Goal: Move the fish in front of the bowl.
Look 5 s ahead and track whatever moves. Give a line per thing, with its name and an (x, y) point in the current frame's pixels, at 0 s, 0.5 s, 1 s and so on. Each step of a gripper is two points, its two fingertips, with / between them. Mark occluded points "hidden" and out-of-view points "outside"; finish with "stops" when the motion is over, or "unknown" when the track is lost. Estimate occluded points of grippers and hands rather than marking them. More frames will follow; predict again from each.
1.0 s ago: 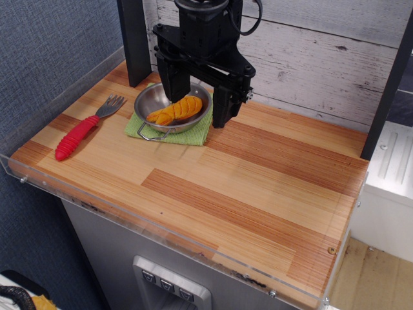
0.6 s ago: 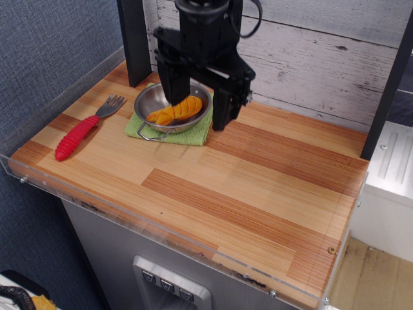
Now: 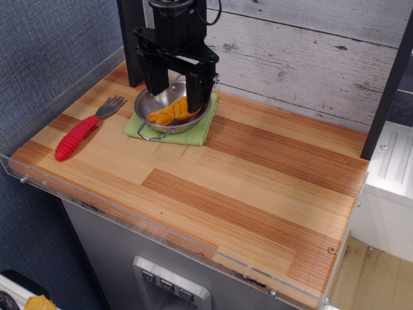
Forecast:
orange plush fish: (177, 110) (177, 110) (177, 110) (172, 109) (174, 109) (115, 122) (56, 134) (75, 143) (98, 144) (109, 171) (103, 169)
black robot gripper: (158, 93)/(196, 111) (154, 90)/(189, 108) (146, 96)/(181, 114) (149, 109)/(181, 124) (160, 114)/(181, 126) (99, 129)/(121, 140) (37, 143)/(61, 154) (56, 152)/(79, 162) (81, 152)/(102, 163) (72, 147)/(109, 162) (63, 112)/(108, 124)

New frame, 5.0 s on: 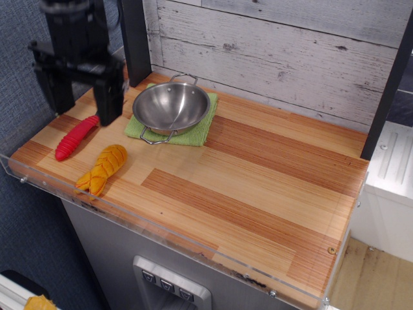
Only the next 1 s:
black robot gripper: (63, 112)/(108, 124) (81, 110)/(126, 120) (94, 101)/(136, 119)

